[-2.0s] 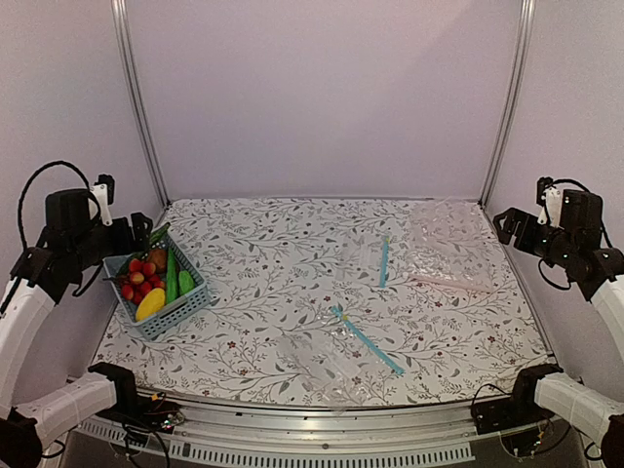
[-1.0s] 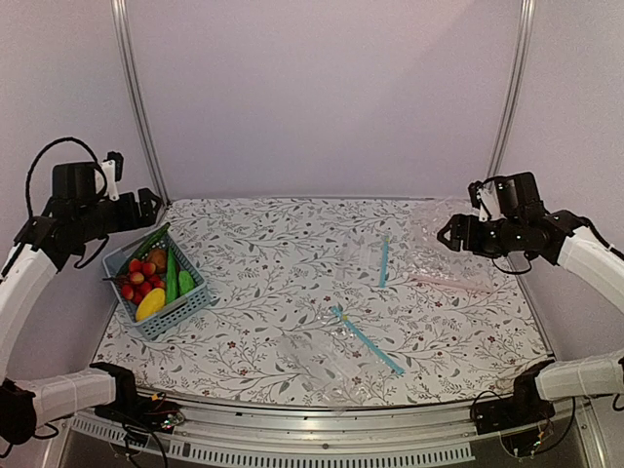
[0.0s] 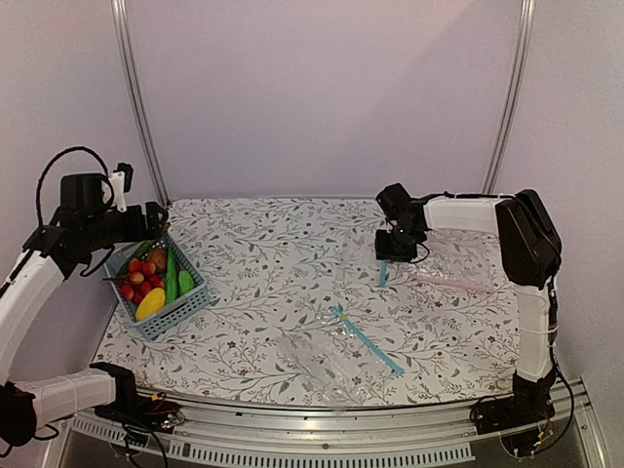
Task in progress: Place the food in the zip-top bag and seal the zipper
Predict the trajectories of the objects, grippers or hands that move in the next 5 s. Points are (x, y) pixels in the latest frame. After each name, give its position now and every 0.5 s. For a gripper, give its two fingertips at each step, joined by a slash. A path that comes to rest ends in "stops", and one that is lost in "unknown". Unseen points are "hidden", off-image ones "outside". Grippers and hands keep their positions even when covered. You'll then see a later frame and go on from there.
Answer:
clear zip-top bag with blue zipper: (363, 260) (363, 260) (363, 260) (368, 260) (376, 260) (360, 266) (349, 278) (346, 282) (340, 286) (337, 280) (339, 293)
robot's left gripper: (133, 218)/(168, 215) (134, 218)/(168, 215) (134, 218)/(168, 215) (136, 219)/(170, 216) (176, 220)/(205, 228) (260, 207)/(270, 226) (297, 218)/(296, 238) (304, 229)/(300, 244) (305, 241)/(305, 241) (306, 252)/(306, 253) (311, 272)/(311, 272)
robot's right gripper: (379, 257)/(394, 258) (379, 257)/(389, 258) (384, 257)/(386, 257) (378, 256)/(378, 256) (375, 248)/(375, 248) (375, 237)/(375, 237) (366, 256)/(366, 255) (364, 256)/(364, 256) (360, 259)/(360, 259) (356, 254)/(358, 249) (326, 252)/(329, 245)

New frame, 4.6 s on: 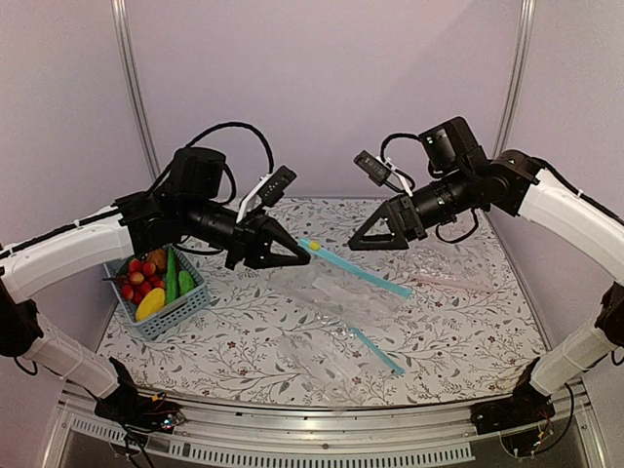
clear zip-top bag with blue zipper: (340, 286) (338, 296) (335, 307) (334, 312) (334, 313) (333, 314) (330, 305) (324, 293) (311, 277) (295, 264) (287, 258)
robot's left gripper: (308, 260)/(308, 260) (311, 276)/(311, 276) (312, 277)/(312, 277) (311, 278)/(311, 278) (311, 279)/(311, 279) (309, 272)/(309, 272) (306, 264)/(306, 264) (299, 251)/(299, 251) (288, 236)/(288, 236) (272, 219)/(272, 219) (260, 207)/(260, 208)
robot's right gripper: (351, 247)/(355, 240) (320, 260)/(322, 255) (314, 265)/(315, 261) (315, 267)/(315, 266) (315, 268)/(315, 268) (316, 266)/(316, 266) (321, 266)/(321, 265) (322, 266)/(323, 265) (323, 266)/(324, 265) (326, 267)/(327, 267) (328, 269)/(329, 269)

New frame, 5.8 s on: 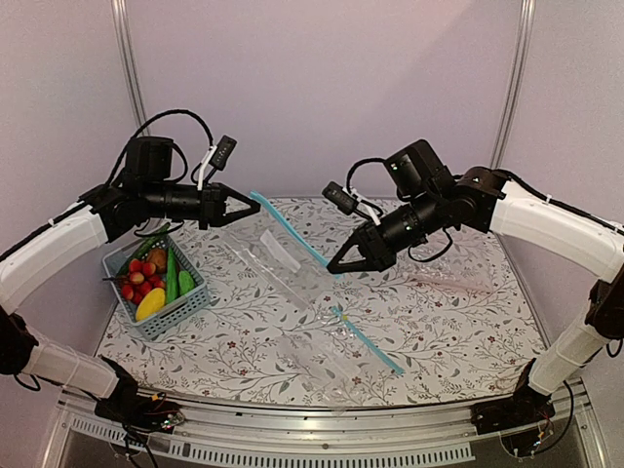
clear zip-top bag with blue zipper: (279, 252) (304, 272) (309, 280) (309, 280) (309, 279) (311, 278) (325, 270) (351, 257) (339, 271) (331, 275) (334, 271)
robot's left gripper: (258, 206)/(258, 206) (275, 232)/(275, 232) (282, 246)/(282, 246) (282, 246)/(282, 246) (282, 246)/(282, 246) (282, 246)/(282, 246) (278, 230)/(284, 247) (251, 216)/(270, 215) (300, 249)/(319, 240) (307, 255)/(329, 245) (310, 262)/(327, 255)
robot's right gripper: (330, 271)/(331, 270) (335, 262)/(347, 248) (337, 244)/(351, 227) (327, 256)/(340, 242) (325, 263)/(336, 250) (323, 269)/(327, 264) (329, 260)/(329, 260) (355, 251)/(355, 251) (340, 265)/(340, 265) stops

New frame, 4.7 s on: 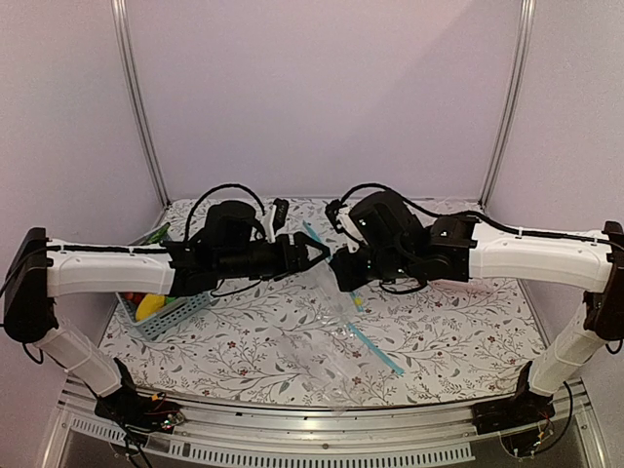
robot's left gripper: (309, 260)/(329, 252) (309, 264)/(326, 257) (315, 266)/(328, 262) (319, 267)/(321, 267) (310, 275)/(312, 275) (316, 275)/(319, 275) (309, 269)/(325, 267) (316, 274)/(323, 272) (307, 284)/(309, 284) (305, 287)/(307, 287) (284, 274)/(310, 275)
robot's right gripper: (331, 267)/(331, 267) (336, 264)/(336, 264) (331, 266)/(331, 266) (343, 261)/(343, 261) (353, 257)/(353, 257) (342, 259)/(342, 259) (339, 269)/(339, 269) (341, 271)/(341, 271) (348, 272)/(348, 272) stops

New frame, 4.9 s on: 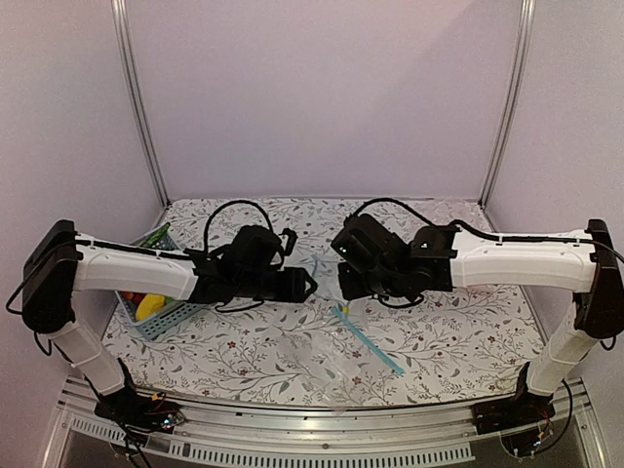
clear zip-top bag with blue zipper: (336, 284) (352, 273) (351, 273) (350, 273) (349, 272) (347, 271) (344, 269) (340, 269) (334, 268) (324, 270) (315, 275)
light green bumpy gourd: hidden (186, 284) (186, 284) (186, 284) (186, 284) (186, 284) (185, 285) (176, 275) (172, 254) (223, 239) (281, 236)
robot's left gripper: (296, 285)/(315, 285) (234, 253)/(266, 257) (177, 262)/(208, 261) (175, 276)/(193, 270) (175, 287)/(189, 282) (176, 285)/(190, 282) (178, 288)/(192, 285) (168, 268)/(180, 265) (163, 254)/(174, 249) (221, 236)/(229, 231) (282, 224)/(289, 218)
robot's right gripper: (352, 275)/(352, 275) (352, 267)/(353, 267) (349, 266)/(349, 266) (348, 266)/(349, 266) (348, 265)/(348, 265) (347, 263)/(347, 263) (344, 263)/(344, 263) (341, 263)/(342, 263) (336, 263)/(336, 263) (330, 263)/(330, 263) (313, 273)/(314, 273)

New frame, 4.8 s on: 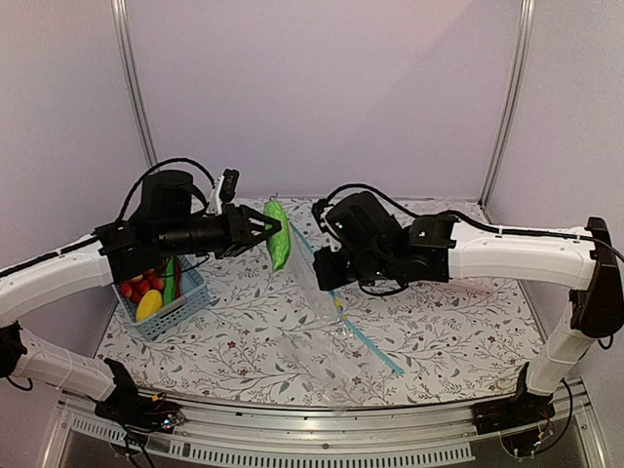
clear zip-top bag with blue zipper: (314, 273) (316, 278) (314, 285) (313, 292) (317, 293) (323, 289) (326, 285) (326, 282) (324, 281) (324, 284) (323, 286)
light green bumpy gourd: (277, 235) (291, 237) (298, 239) (298, 242) (303, 251) (312, 262) (314, 269) (314, 271) (315, 271) (315, 276) (316, 277)
robot's left gripper: (271, 232)/(279, 226) (294, 221)/(301, 214) (290, 232)/(299, 230) (291, 238)/(302, 238) (293, 246)/(304, 247) (307, 263)/(318, 261) (309, 278)/(325, 276) (304, 279)/(328, 276) (278, 256)/(299, 252) (283, 274)/(299, 269) (295, 278)/(302, 276)
robot's right gripper: (316, 266)/(316, 266) (316, 279)/(316, 279) (312, 280)/(312, 280) (310, 278)/(310, 278) (312, 271)/(312, 271) (323, 266)/(323, 266) (326, 264)/(326, 264) (325, 261)/(325, 261) (328, 263)/(328, 263) (325, 269)/(325, 269) (324, 268)/(324, 268)

